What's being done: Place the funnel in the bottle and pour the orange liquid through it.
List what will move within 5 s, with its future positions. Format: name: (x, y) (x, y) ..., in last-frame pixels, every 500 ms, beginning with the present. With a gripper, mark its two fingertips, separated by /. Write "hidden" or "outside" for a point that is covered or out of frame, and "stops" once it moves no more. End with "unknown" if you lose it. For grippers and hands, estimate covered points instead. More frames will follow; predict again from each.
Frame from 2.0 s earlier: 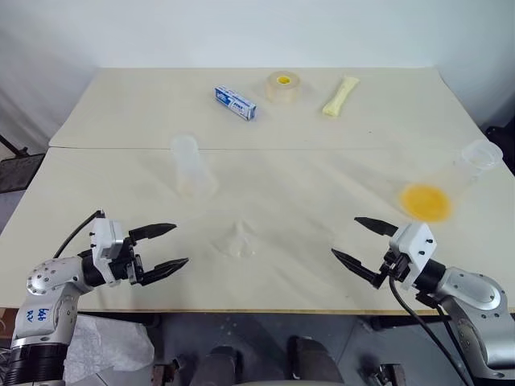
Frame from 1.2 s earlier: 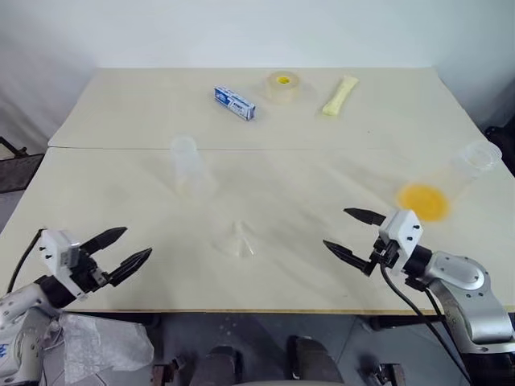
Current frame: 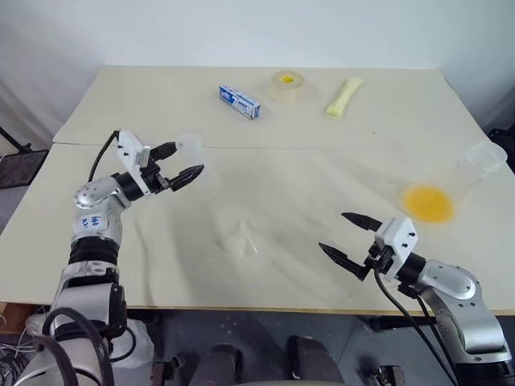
translucent conical bottle: (196, 168) (196, 168) (204, 164) (293, 164) (303, 183) stops
left gripper: (186, 143)/(204, 166) (188, 139)/(208, 159) (201, 135)/(214, 149) (299, 137)/(304, 159) (315, 161)/(320, 182) (317, 165)/(323, 199) (306, 154)/(315, 187) (239, 151)/(247, 181) (172, 212)/(185, 245) (196, 227)/(213, 262) (227, 219)/(243, 250)
right gripper: (341, 214)/(319, 243) (341, 214)/(319, 244) (341, 212)/(317, 242) (363, 207)/(335, 236) (379, 217)/(347, 243) (383, 217)/(349, 244) (381, 201)/(348, 231) (381, 200)/(352, 232) (359, 213)/(342, 251) (350, 212)/(338, 252) (348, 229)/(342, 275)

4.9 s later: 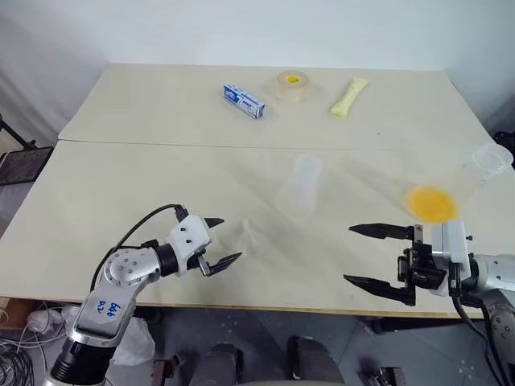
clear funnel: (245, 239) (245, 235) (242, 225) (241, 195) (248, 151) (273, 139) (284, 146) (289, 158) (299, 163) (307, 158) (310, 156)
left gripper: (224, 220)/(242, 253) (236, 215)/(248, 239) (240, 211)/(244, 221) (241, 187)/(243, 189) (249, 143)/(250, 146) (272, 126)/(273, 129) (285, 138)/(286, 141) (285, 150)/(286, 153) (295, 154)/(295, 158) (301, 152)/(301, 156) (286, 114)/(293, 131)
right gripper: (348, 228)/(343, 275) (347, 231)/(340, 276) (348, 230)/(339, 274) (354, 222)/(342, 265) (366, 209)/(349, 251) (371, 209)/(350, 249) (373, 211)/(350, 250) (374, 213)/(351, 251) (379, 200)/(351, 239) (382, 194)/(352, 232) (396, 196)/(362, 232)

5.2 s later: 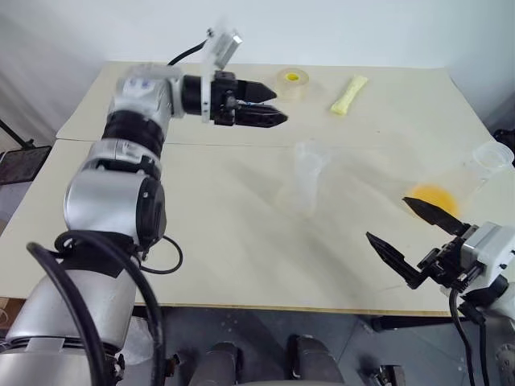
clear plastic carafe: (459, 186) (459, 186) (459, 185) (456, 181) (453, 179) (454, 178) (449, 163) (424, 137) (387, 123) (368, 107) (371, 101)
left gripper: (278, 96)/(288, 118) (223, 142)/(229, 173) (229, 161)/(233, 196) (237, 160)/(240, 198) (244, 161)/(247, 199) (246, 160)/(249, 199) (248, 158)/(250, 197) (248, 154)/(251, 191) (248, 151)/(251, 186) stops
right gripper: (402, 198)/(366, 232) (460, 223)/(407, 232) (511, 216)/(452, 212) (513, 196)/(464, 191) (512, 170)/(461, 169) (501, 160)/(455, 155) (485, 147)/(445, 135) (443, 127)/(410, 111) (375, 128)/(360, 103) (334, 126)/(328, 95) (330, 129)/(324, 97)

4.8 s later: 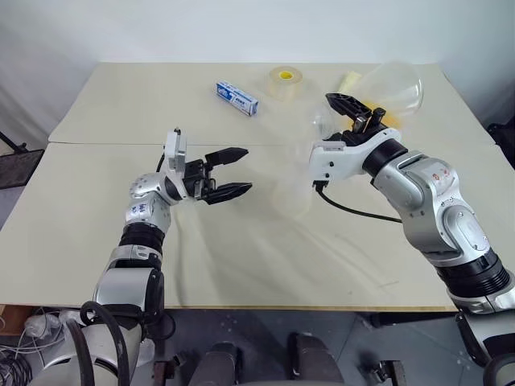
clear plastic carafe: (370, 102) (373, 100) (377, 99) (376, 96) (375, 92) (374, 90) (374, 88) (373, 85) (387, 105) (405, 130) (406, 161)
right gripper: (331, 125)/(325, 94) (330, 133)/(323, 101) (334, 135)/(327, 104) (332, 135)/(323, 104) (331, 133)/(321, 102) (331, 135)/(319, 105) (330, 135)/(318, 105) (329, 135)/(317, 105) (371, 124)/(348, 104) (423, 110)/(386, 105) (436, 134)/(396, 130)

